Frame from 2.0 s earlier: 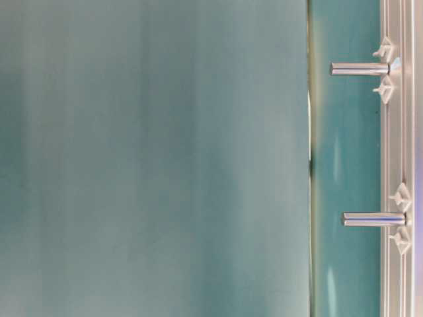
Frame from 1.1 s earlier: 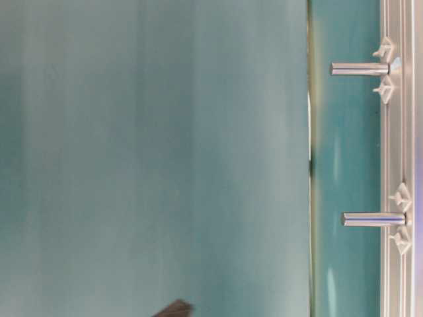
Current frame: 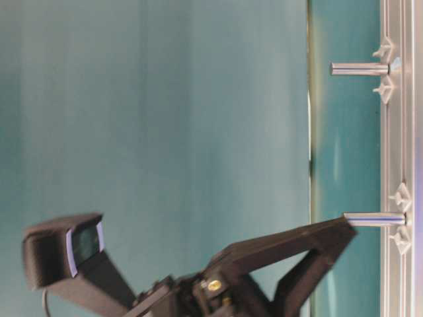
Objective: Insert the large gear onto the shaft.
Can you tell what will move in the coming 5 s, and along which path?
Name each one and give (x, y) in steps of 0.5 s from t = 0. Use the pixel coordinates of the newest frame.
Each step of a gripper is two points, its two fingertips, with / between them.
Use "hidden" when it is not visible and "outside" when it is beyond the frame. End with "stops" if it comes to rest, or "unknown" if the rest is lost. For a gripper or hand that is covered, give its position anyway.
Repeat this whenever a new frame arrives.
robot's left gripper: (327, 223)/(328, 224) (397, 229)/(400, 231) outside outside outside outside outside outside outside outside outside

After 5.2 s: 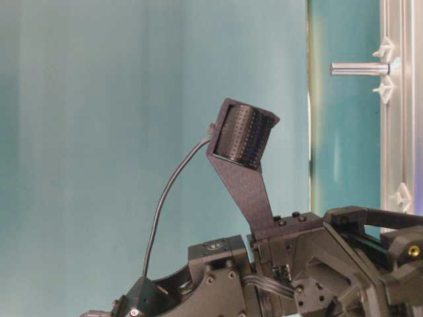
large blue gear: hidden hidden hidden (418, 214) (387, 176) (332, 138) (325, 112) (318, 86) (320, 69) (334, 68) (334, 68)
robot's left gripper: outside outside outside (401, 183)/outside (328, 141)/(364, 143) (264, 120)/(284, 122) (259, 84)/(278, 77) (264, 68)/(283, 59) (273, 62)/(293, 51) (294, 60)/(318, 48) (294, 65)/(316, 52)

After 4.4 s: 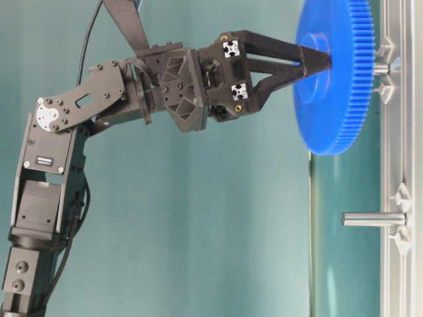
large blue gear: (334, 68) (334, 68) (334, 68) (334, 68) (334, 68) (377, 68) stops
robot's left gripper: (294, 61)/(318, 49) (294, 65)/(316, 52) (294, 64)/(317, 53) (292, 63)/(315, 53) (285, 64)/(310, 53) (268, 60)/(291, 47) (269, 59)/(291, 47) (269, 59)/(291, 46) (268, 59)/(290, 44) (252, 50)/(272, 35) (225, 48)/(240, 34)

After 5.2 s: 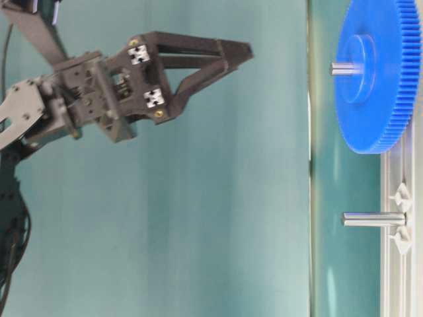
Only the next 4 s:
robot's left gripper: (221, 54)/(235, 40) (215, 65)/(227, 48) (215, 60)/(227, 42) (213, 71)/(223, 52) (210, 62)/(219, 42) (215, 69)/(226, 49) stops

